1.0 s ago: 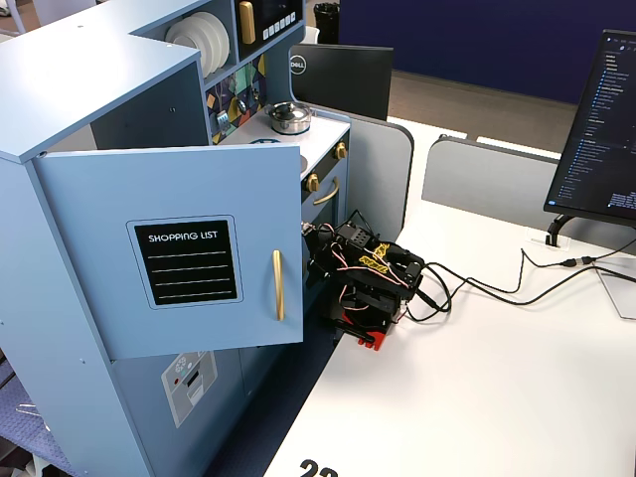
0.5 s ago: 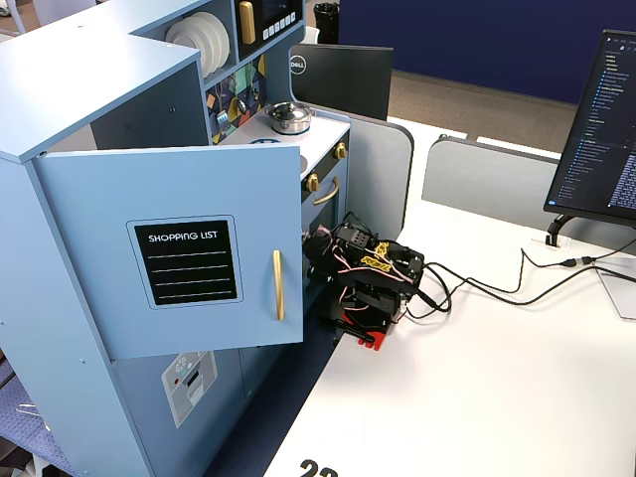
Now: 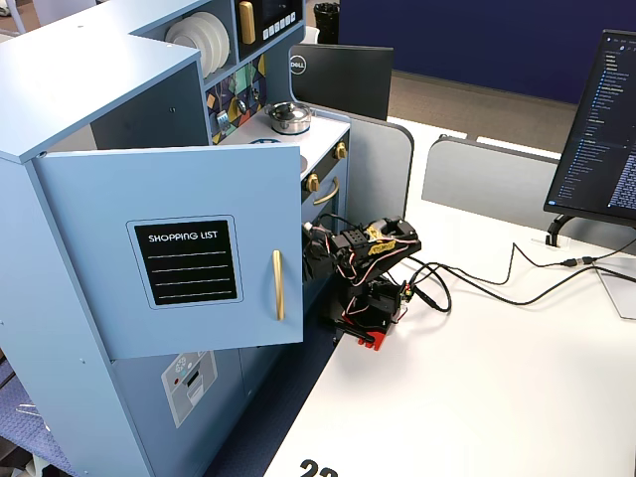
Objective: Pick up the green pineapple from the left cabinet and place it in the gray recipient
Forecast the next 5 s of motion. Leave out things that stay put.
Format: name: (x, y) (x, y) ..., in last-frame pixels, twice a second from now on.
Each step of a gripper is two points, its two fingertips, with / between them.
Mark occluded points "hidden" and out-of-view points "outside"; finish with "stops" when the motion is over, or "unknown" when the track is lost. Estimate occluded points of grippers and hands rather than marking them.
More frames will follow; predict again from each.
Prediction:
green toy pineapple: hidden hidden hidden hidden hidden (267, 128) (227, 143) hidden hidden hidden hidden
black robot gripper: (266, 292)/(257, 274) (238, 280)/(230, 257) (215, 275)/(207, 252) (191, 272)/(188, 260) (236, 256)/(233, 244) (250, 151)/(259, 140) (221, 153)/(232, 143) (238, 165)/(248, 148) (275, 239)/(274, 228) (287, 289)/(283, 280) (290, 291)/(286, 282)

